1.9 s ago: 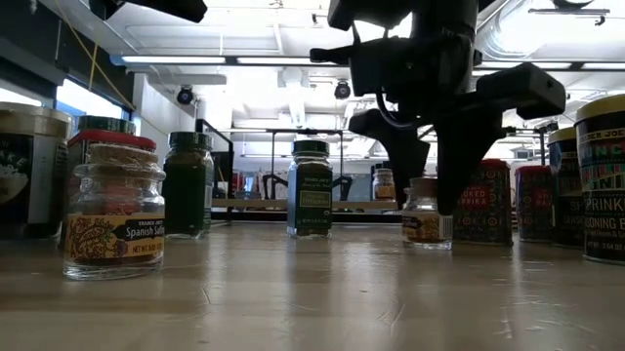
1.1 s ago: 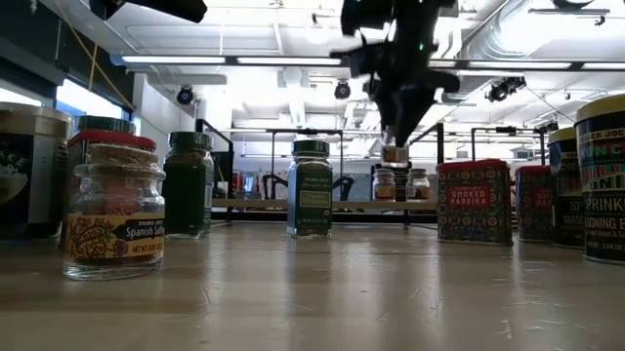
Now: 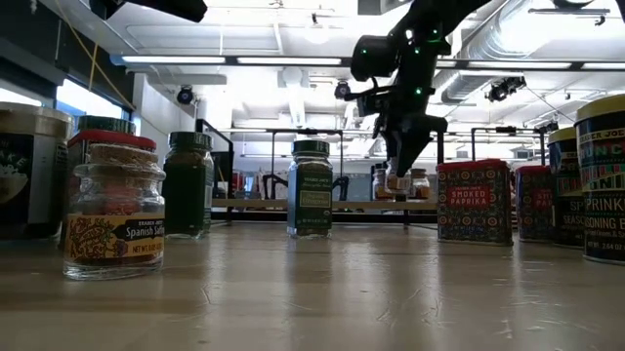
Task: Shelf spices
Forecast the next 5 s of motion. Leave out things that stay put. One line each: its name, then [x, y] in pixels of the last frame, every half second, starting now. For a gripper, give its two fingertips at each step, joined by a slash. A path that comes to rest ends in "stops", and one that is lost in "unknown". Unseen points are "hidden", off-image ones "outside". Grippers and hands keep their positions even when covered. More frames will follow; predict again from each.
corked glass saffron jar: [115, 213] [115, 213] [115, 213] [115, 213] [115, 213] [133, 215] [164, 220] [194, 225] [235, 227] [271, 226] [283, 225]
robot's left gripper: [204, 15]/[206, 11] [204, 15]/[206, 11] [204, 15]/[206, 11] [204, 15]/[206, 11] [204, 15]/[206, 10] [187, 34]/[170, 11] [148, 141]/[15, 99] [220, 178]/[163, 184] [231, 188]/[173, 203] [284, 202]/[231, 221] [291, 238]/[247, 260]
robot's right gripper: [399, 176]/[391, 173] [397, 176]/[389, 173] [397, 176]/[387, 172] [404, 176]/[395, 169] [390, 117]/[378, 116] [453, 23]/[415, 40] [503, 20]/[472, 25] [507, 16]/[475, 23] [498, 15]/[470, 20] stops

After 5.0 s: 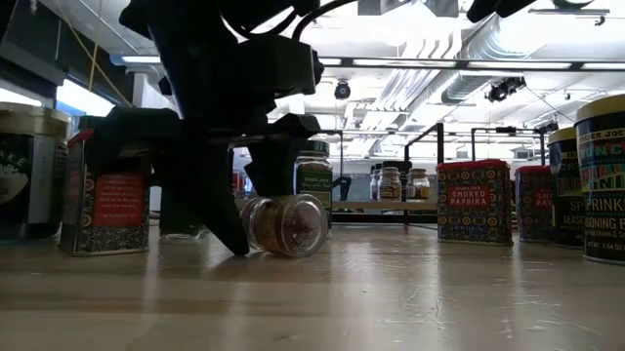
corked glass saffron jar: [283, 225] [288, 186] [221, 174] [235, 190] [248, 207] [250, 211] [250, 211] [250, 211] [251, 211] [261, 212] [259, 212]
robot's left gripper: [291, 238]/[247, 260] [284, 199]/[255, 207] [199, 166]/[178, 157] [217, 202]/[196, 198] [238, 199]/[218, 194] [254, 69]/[252, 59] outside [149, 18]/[163, 7] stops
robot's right gripper: [498, 12]/[471, 19] [498, 12]/[471, 19] [496, 12]/[470, 18] [497, 13]/[471, 19] [497, 13]/[471, 19] outside/[444, 7] [306, 44]/[286, 58] [245, 134]/[234, 140] [245, 189]/[235, 188] [247, 199]/[238, 198] [261, 204]/[254, 204]

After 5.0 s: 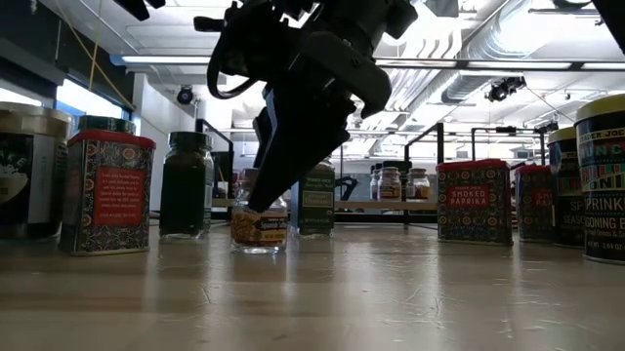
corked glass saffron jar: [259, 212] [318, 146] [391, 102] [400, 137] [409, 172] [403, 172] [403, 172] [403, 178] [403, 184] stops
robot's left gripper: [148, 18]/[163, 7] [149, 18]/[163, 7] [150, 5]/outside [155, 2]/outside [156, 2]/outside [157, 2]/outside [156, 2]/outside [156, 2]/outside [156, 2]/outside [157, 2]/outside outside
robot's right gripper: [261, 204]/[254, 204] [327, 118]/[313, 123] [391, 96]/[384, 96] [405, 153]/[400, 151] [405, 172]/[401, 168] [399, 171]/[397, 168] [400, 171]/[397, 169] [399, 171]/[396, 168] [398, 171]/[395, 166] [390, 146]/[387, 139] [411, 42]/[401, 50]

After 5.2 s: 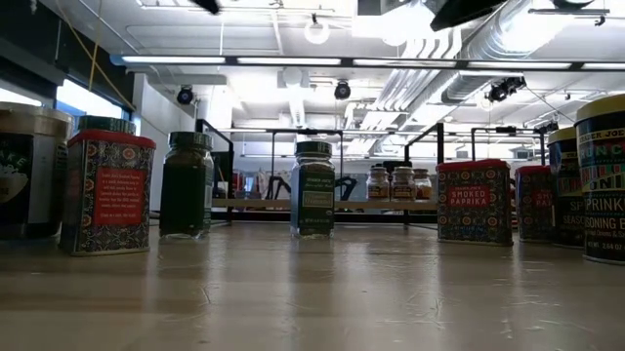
green oregano jar: [312, 190] [312, 190] [312, 190] [312, 190] [312, 190] [314, 189] [320, 184] [332, 157] [338, 134] [341, 157] [343, 163]
robot's left gripper: [223, 11]/outside [314, 59]/[328, 51] [307, 111]/[326, 104] [277, 148]/[298, 149] [309, 157]/[331, 150] [313, 156]/[329, 151] [318, 153]/[331, 148] [341, 103]/[353, 99] [337, 111]/[346, 107] [337, 138]/[344, 135] [340, 140]/[347, 137]
robot's right gripper: [452, 16]/[430, 29] outside/[512, 13] outside/[520, 2] outside/[517, 2] outside/[516, 1] outside/[516, 1] outside/[516, 0] outside/[516, 0] outside outside outside/[497, 11]

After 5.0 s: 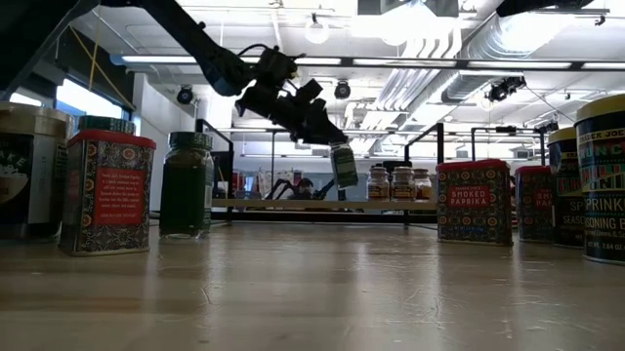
green oregano jar: [343, 163] [353, 168] [355, 175] [354, 175] [353, 175] [353, 175] [353, 175] [356, 175] stops
robot's left gripper: [340, 140]/[347, 137] [354, 146]/[362, 143] [354, 151]/[361, 149] [353, 153]/[362, 153] [349, 134]/[358, 134] [331, 166]/[337, 167] [339, 175]/[343, 176] [331, 178]/[334, 179] [343, 180]/[345, 180] [340, 169]/[341, 170] [313, 85]/[314, 85]

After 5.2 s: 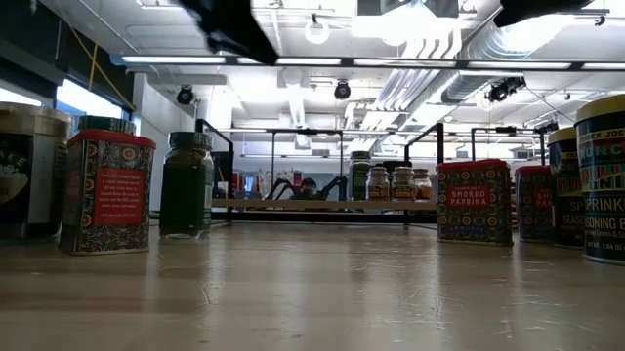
green oregano jar: [186, 186] [186, 186] [186, 186] [212, 187] [238, 189] [249, 189] [251, 189] [253, 189] [276, 179] [312, 162] [334, 151]
robot's left gripper: [278, 62]/[280, 61] [210, 100]/[207, 91] [188, 130]/[161, 129] [251, 157]/[243, 157] [265, 136]/[269, 124] [204, 153]/[205, 148] [239, 178]/[244, 169] [253, 165]/[261, 158] [287, 117]/[293, 108] [327, 97]/[332, 92] [330, 154]/[336, 153]

